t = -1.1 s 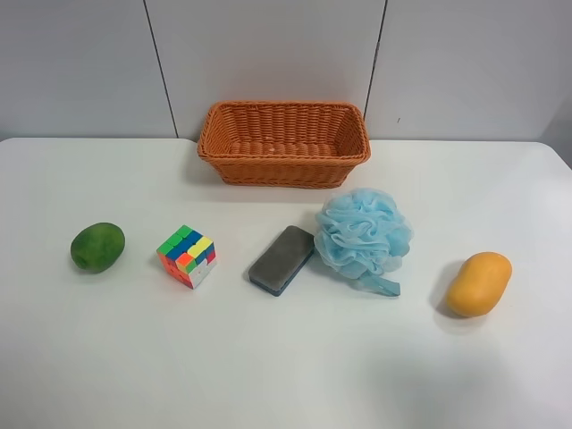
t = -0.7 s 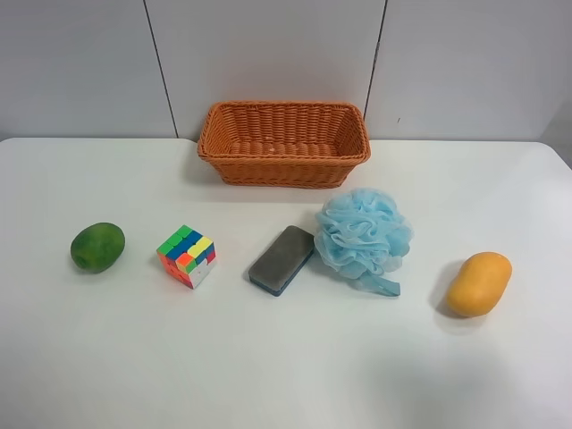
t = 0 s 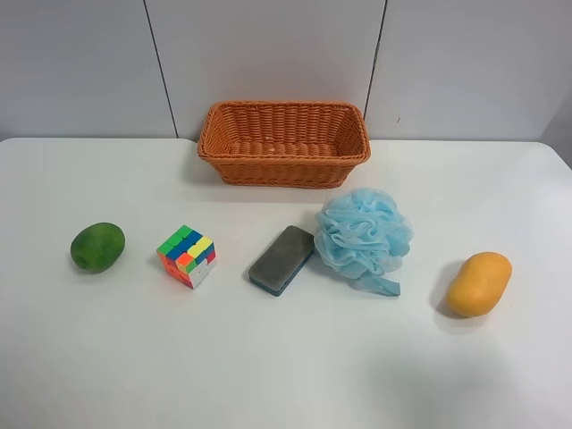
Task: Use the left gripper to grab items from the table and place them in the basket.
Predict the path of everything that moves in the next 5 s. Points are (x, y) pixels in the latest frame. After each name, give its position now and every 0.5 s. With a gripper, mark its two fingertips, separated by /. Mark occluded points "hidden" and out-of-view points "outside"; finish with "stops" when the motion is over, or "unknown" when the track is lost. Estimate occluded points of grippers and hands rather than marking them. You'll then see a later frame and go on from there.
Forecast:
multicolored puzzle cube: (187, 256) (187, 256) (187, 256) (187, 256) (187, 256) (187, 256) (187, 256) (187, 256) (185, 257) (176, 201) (192, 143)
black robot gripper: outside outside (35, 189)/(0, 161) (143, 241)/(69, 206) (188, 249)/(120, 220) (202, 264)/(137, 236) (212, 276)/(152, 249) (208, 281)/(161, 255) (202, 280)/(166, 257) (198, 222)/(158, 203) (215, 164)/(174, 146)

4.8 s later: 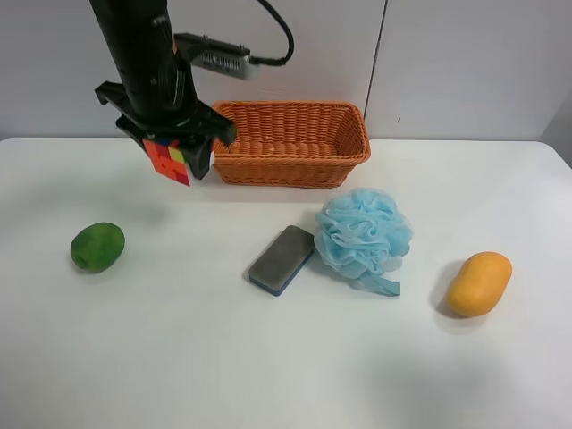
multicolored puzzle cube: (178, 155) (214, 127) (246, 108) (260, 117) (274, 127) (285, 135) (285, 137) stops
black robot gripper: (201, 176)/(158, 157) (235, 146)/(197, 130) (263, 124)/(230, 111) (274, 133)/(245, 119) (286, 142)/(259, 126) (283, 149)/(258, 133) (224, 155)/(194, 137) (165, 160)/(130, 141) (93, 180)/(51, 160) outside outside

